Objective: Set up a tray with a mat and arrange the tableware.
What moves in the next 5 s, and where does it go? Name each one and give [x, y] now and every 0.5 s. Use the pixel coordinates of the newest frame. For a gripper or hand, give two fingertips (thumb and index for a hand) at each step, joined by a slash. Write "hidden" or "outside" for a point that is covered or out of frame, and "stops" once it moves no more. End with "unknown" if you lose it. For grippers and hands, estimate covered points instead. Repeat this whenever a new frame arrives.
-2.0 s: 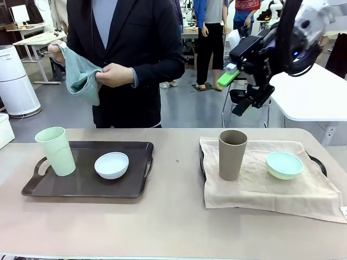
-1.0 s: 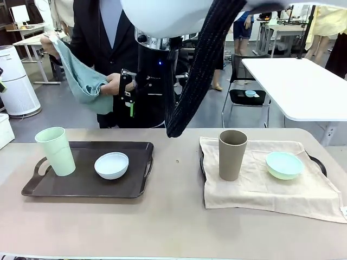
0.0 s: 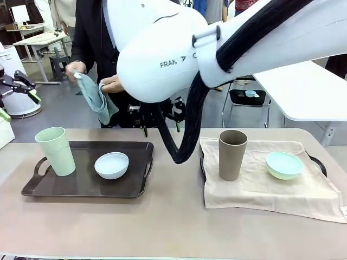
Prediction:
teal cloth mat: [98, 99] [86, 93] [85, 85] [82, 87] [88, 84] [95, 87] [96, 88] [95, 87] [91, 83] [88, 77] [84, 70]
hand on the left: [79, 71]/[75, 75] [45, 47]/[43, 52] [55, 31]/[54, 37] [81, 41]/[75, 45] [85, 52]/[80, 56] [87, 58]/[86, 64] [84, 54]/[84, 59] [72, 45]/[74, 50] [51, 34]/[56, 40] [43, 28]/[47, 36] [34, 23]/[38, 31]
hand on the right: [101, 82]/[101, 89] [117, 92]/[117, 99] [121, 108]/[120, 113] outside outside outside outside [100, 53]/[97, 56] [116, 47]/[112, 49] [125, 45]/[120, 47] [133, 42]/[128, 45]
robot's left gripper: [11, 118]/[40, 102] [9, 125]/[36, 110] [14, 132]/[39, 118] [21, 138]/[43, 124] [25, 144]/[46, 131] [26, 144]/[47, 131] [34, 147]/[53, 135] [42, 153]/[61, 141] [47, 157]/[66, 145] [49, 163]/[69, 152] [60, 162]/[66, 159]
robot's right gripper: [178, 128]/[148, 132] [175, 132]/[146, 136] [160, 140]/[132, 141] [139, 146]/[112, 146] [138, 146]/[111, 146] [138, 147]/[111, 147] [141, 154]/[115, 154] [141, 158]/[115, 160] [143, 162]/[119, 165] [145, 161]/[121, 164] [135, 166]/[130, 167]

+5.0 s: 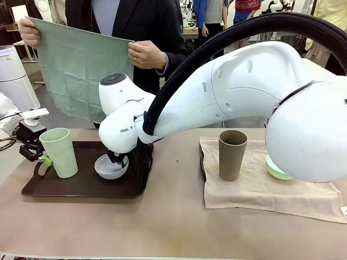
light green cup: [60, 153] [60, 153] [60, 153] [54, 143] [39, 120] [23, 97] [25, 100] [27, 103] stops
white bowl: [112, 166] [113, 164] [114, 163] [111, 153] [105, 128] [98, 103] stops
teal cloth mat: [84, 70] [98, 76] [105, 78] [101, 79] [97, 84] [93, 89] [93, 115] [93, 140] [89, 160] [85, 177] [86, 179]
hand on the left: [34, 23]/[38, 31] [57, 31]/[60, 38] [80, 36]/[82, 42] [87, 38]/[89, 44] [70, 40]/[72, 46] [54, 41]/[56, 48] [43, 88]/[46, 95] [31, 134]/[37, 142] [22, 161]/[26, 171] [16, 181]/[13, 196] [28, 164]/[20, 177]
hand on the right: [133, 42]/[128, 45] [127, 37]/[122, 39] [116, 36]/[111, 37] [106, 38]/[101, 41] outside outside outside [144, 131]/[139, 139] [138, 159]/[137, 170] [135, 180]/[137, 194] [146, 159]/[145, 172]
robot's left gripper: [60, 162]/[66, 159] [63, 161]/[65, 160] [57, 163]/[68, 157] [53, 164]/[70, 155] [38, 142]/[58, 132] [16, 113]/[38, 101] [20, 119]/[42, 107] stops
robot's right gripper: [135, 166]/[130, 167] [134, 165]/[129, 166] [130, 162]/[128, 162] [130, 162]/[128, 162] [125, 142]/[123, 142] [119, 104]/[117, 104] stops

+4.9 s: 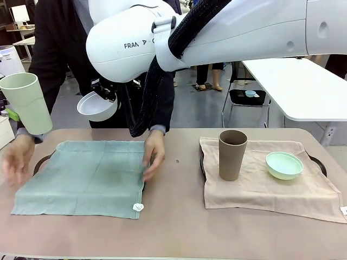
light green cup: [27, 103] [27, 103] [27, 103] [28, 104] [35, 113] [48, 129] [54, 138] [59, 143] [64, 146] stops
white bowl: [98, 106] [98, 106] [98, 106] [98, 107] [102, 115] [108, 131] [113, 143] [114, 151] [112, 157] stops
hand on the left: [21, 171]/[11, 186] [60, 135]/[55, 143] [84, 113]/[81, 118] [92, 120]/[89, 126] [98, 126]/[94, 132] [95, 128]/[92, 134] [90, 128]/[88, 134] [86, 127]/[83, 134] [83, 128]/[80, 134] [81, 128]/[78, 134] [80, 128]/[77, 134]
hand on the right: [145, 165]/[144, 179] [150, 135]/[148, 144] [153, 118]/[152, 123] [167, 123]/[168, 129] [177, 127]/[179, 133] [171, 127]/[174, 134] [163, 127]/[166, 133] outside outside outside outside
robot's left gripper: [20, 118]/[42, 107] [20, 118]/[42, 107] [20, 118]/[42, 107] [20, 118]/[42, 107] [27, 128]/[49, 116] [44, 146]/[64, 134] [46, 149]/[66, 138] [57, 157]/[75, 147] [59, 160]/[78, 149] [56, 160]/[77, 147] [51, 159]/[71, 147]
robot's right gripper: [118, 107]/[116, 107] [118, 107]/[116, 107] [118, 107]/[116, 107] [119, 110]/[117, 110] [122, 115]/[119, 115] [126, 135]/[124, 135] [131, 140]/[129, 140] [130, 153]/[129, 153] [128, 158]/[124, 158] [131, 158]/[120, 158] [132, 152]/[114, 153]

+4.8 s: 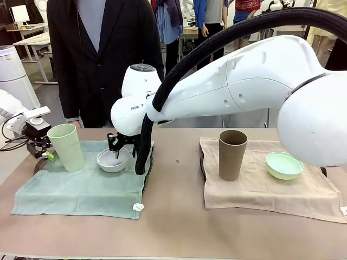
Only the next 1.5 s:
robot's left gripper: [55, 160]/[76, 148] [36, 151]/[56, 141] [18, 132]/[35, 124] [22, 137]/[39, 129]
robot's right gripper: [134, 156]/[116, 156] [136, 146]/[116, 147] [157, 128]/[135, 131] [157, 134]/[135, 137]

